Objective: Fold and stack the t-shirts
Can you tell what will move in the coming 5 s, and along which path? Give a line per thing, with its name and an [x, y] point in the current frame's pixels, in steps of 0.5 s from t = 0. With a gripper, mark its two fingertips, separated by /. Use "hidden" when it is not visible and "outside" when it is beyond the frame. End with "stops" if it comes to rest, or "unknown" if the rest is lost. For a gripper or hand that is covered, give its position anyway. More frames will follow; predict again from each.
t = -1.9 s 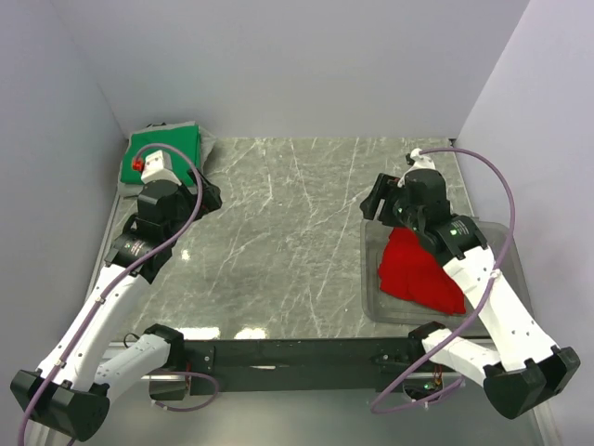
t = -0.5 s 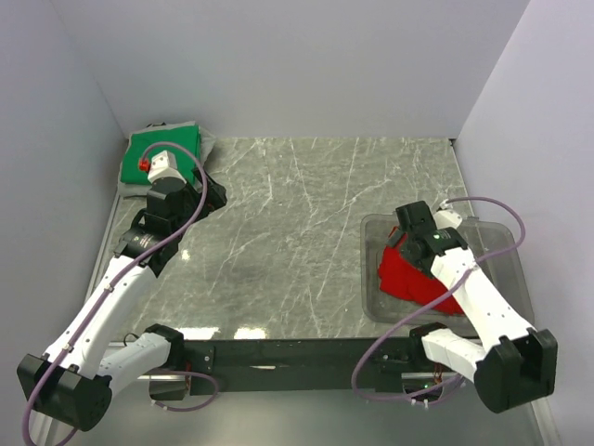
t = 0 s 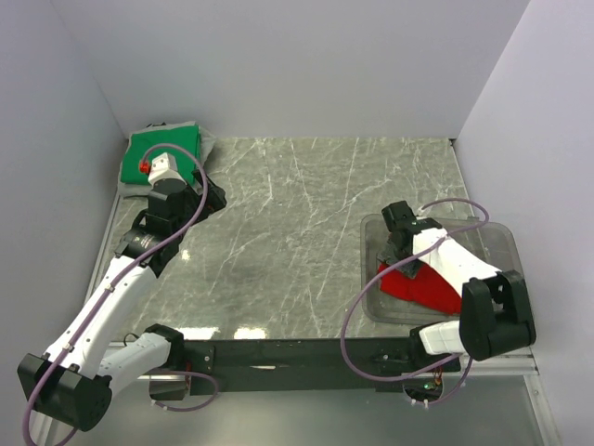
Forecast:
red t-shirt: [420, 278] [411, 259] [410, 194] [305, 182] [256, 215] [260, 227] [260, 227] [260, 227] [259, 227] [261, 225] [277, 225]
robot's left gripper: [194, 205]/[222, 190] [191, 207]/[219, 192] [192, 208]/[220, 193] [185, 209]/[214, 195] [163, 221]/[193, 202] [178, 233]/[207, 217] [173, 242]/[201, 225] [173, 247]/[201, 230] [175, 248]/[203, 232] [176, 248]/[203, 231] [190, 241]/[215, 225]
robot's right gripper: [389, 265]/[405, 275] [406, 249]/[406, 249] [445, 137]/[445, 137] [295, 97]/[295, 97] [300, 189]/[312, 191] [274, 226]/[286, 225] [246, 251]/[257, 246] [232, 254]/[242, 250] [226, 258]/[236, 253] [247, 253]/[247, 253] [321, 158]/[321, 158]

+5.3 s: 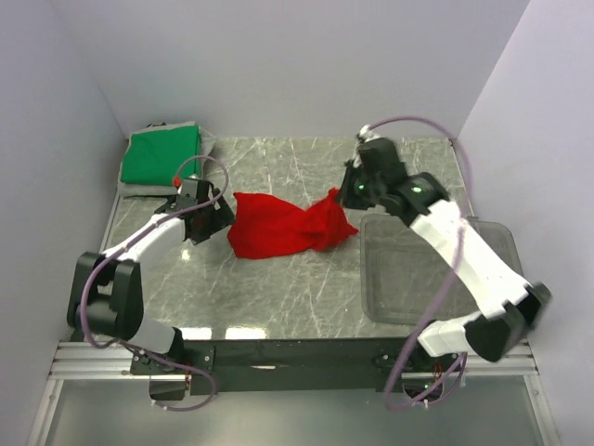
red t-shirt: [290, 226] [290, 228] [291, 226] [283, 209] [281, 221] [274, 248] [274, 248] [274, 248] [276, 247] [280, 245] [267, 229]
robot's left gripper: [210, 235]/[233, 221] [228, 241]/[244, 231] [243, 242]/[243, 242] [154, 158]/[154, 158] [168, 201]/[175, 189] [192, 241]/[204, 229] [204, 297]/[216, 288] [217, 296]/[229, 288] [219, 295]/[230, 288] [226, 284]/[226, 284] [133, 157]/[133, 157]
robot's right gripper: [337, 198]/[337, 198] [327, 201]/[327, 201] [326, 194]/[326, 194] [389, 141]/[389, 141] [372, 170]/[372, 170] [336, 207]/[336, 207] [327, 206]/[327, 206] [326, 207]/[326, 207] [325, 206]/[325, 206] [325, 204]/[325, 204] [322, 161]/[322, 161]

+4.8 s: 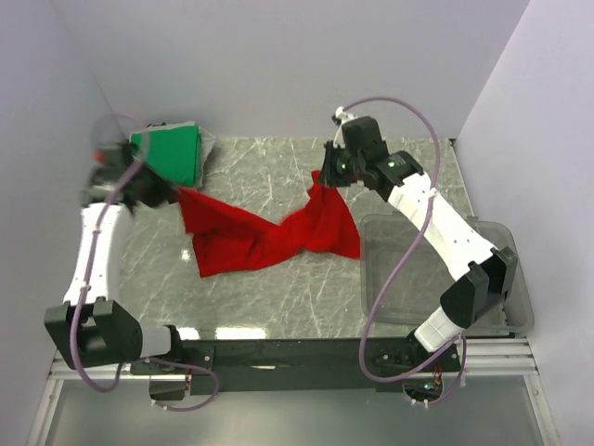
red t-shirt: [271, 232] [260, 225] [264, 245] [265, 245] [265, 245] [265, 245] [260, 240] [216, 186] [206, 156] [220, 208] [218, 168]
robot's left gripper: [179, 190]/[179, 190] [140, 197]/[140, 197] [155, 236]/[155, 236] [157, 244]/[157, 244] [160, 243]/[160, 243] [161, 241]/[161, 241] [153, 235]/[153, 235] [101, 121]/[101, 121] [32, 90]/[32, 90] [89, 84]/[89, 84] [57, 90]/[57, 90]
robot's right gripper: [319, 179]/[319, 179] [343, 233]/[349, 232] [322, 217]/[339, 216] [300, 202]/[311, 201] [301, 195]/[312, 194] [303, 199]/[311, 198] [308, 199]/[308, 199] [336, 112]/[336, 112] [395, 99]/[395, 99] [360, 116]/[360, 116] [391, 114]/[391, 114]

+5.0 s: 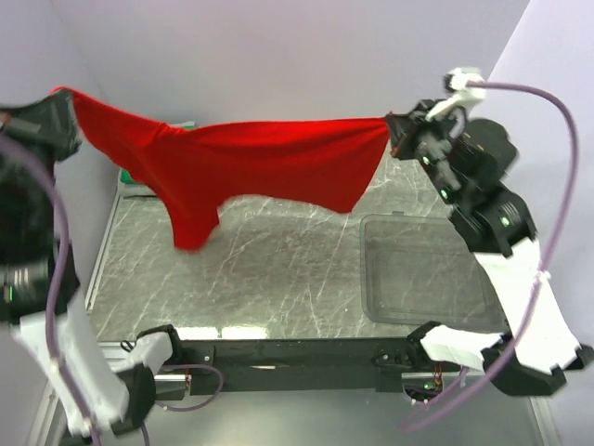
red t-shirt: [219, 165] [208, 204] [225, 231] [236, 242] [234, 240] [234, 240] [235, 234] [241, 222] stops
robot's left gripper: [63, 87]/[63, 87] [6, 122]/[6, 122] [124, 99]/[125, 99] [153, 145]/[170, 129] [173, 247]/[190, 226] [180, 265]/[196, 244] [183, 255]/[198, 234] [185, 230]/[202, 213] [176, 236]/[196, 217] [181, 288]/[197, 268] [187, 297]/[200, 281]
robot's right gripper: [389, 114]/[389, 114] [406, 116]/[406, 116] [338, 108]/[338, 108] [320, 151]/[340, 149] [284, 204]/[303, 200] [287, 227]/[306, 225] [296, 223]/[314, 223] [298, 207]/[316, 209] [303, 206]/[321, 205] [309, 203]/[328, 203] [312, 207]/[331, 207]

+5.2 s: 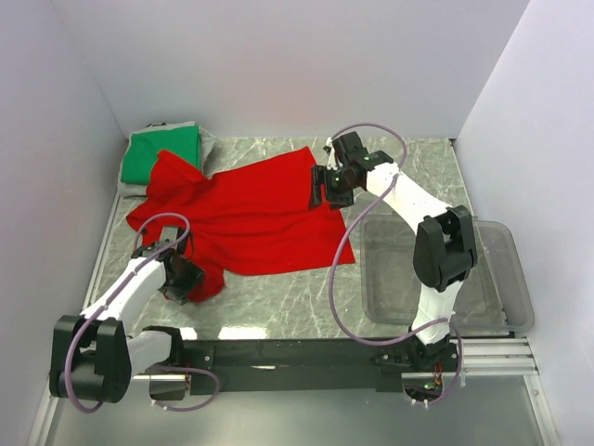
robot's left gripper: [189, 299]/[200, 284] [196, 290]/[196, 290] [181, 267]/[189, 260] [190, 273]/[203, 261] [197, 305]/[214, 290] [204, 287]/[204, 287] [208, 237]/[217, 234] [200, 256]/[212, 249] [209, 272]/[219, 266] [198, 263]/[207, 256] [199, 257]/[207, 251]
robot's right gripper: [310, 208]/[329, 208] [308, 213]/[326, 214] [307, 221]/[325, 222] [306, 221]/[323, 222] [304, 221]/[321, 223] [305, 221]/[321, 223] [308, 224]/[325, 225] [308, 224]/[324, 226] [308, 225]/[324, 227] stops

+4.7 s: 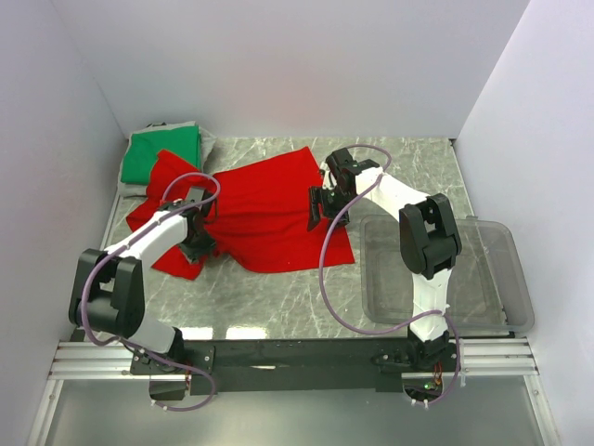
red t-shirt: [242, 216] [242, 216] [242, 216] [242, 216] [242, 217] [238, 218] [234, 218] [233, 218] [233, 219] [235, 226] [238, 234]
robot's left gripper: [198, 260]/[207, 254] [200, 258]/[208, 252] [204, 258]/[204, 258] [189, 252]/[189, 252] [173, 255]/[173, 255] [148, 257]/[148, 257] [136, 264]/[136, 264] [137, 266]/[137, 266] [137, 268]/[137, 268] [139, 269]/[139, 269] [152, 280]/[152, 280]
robot's right gripper: [309, 230]/[326, 231] [310, 230]/[326, 231] [310, 230]/[327, 231] [324, 237]/[341, 236] [334, 244]/[347, 244] [334, 249]/[348, 249] [333, 264]/[347, 263] [329, 274]/[342, 272] [330, 275]/[333, 274] [337, 272]/[337, 272] [351, 278]/[351, 278]

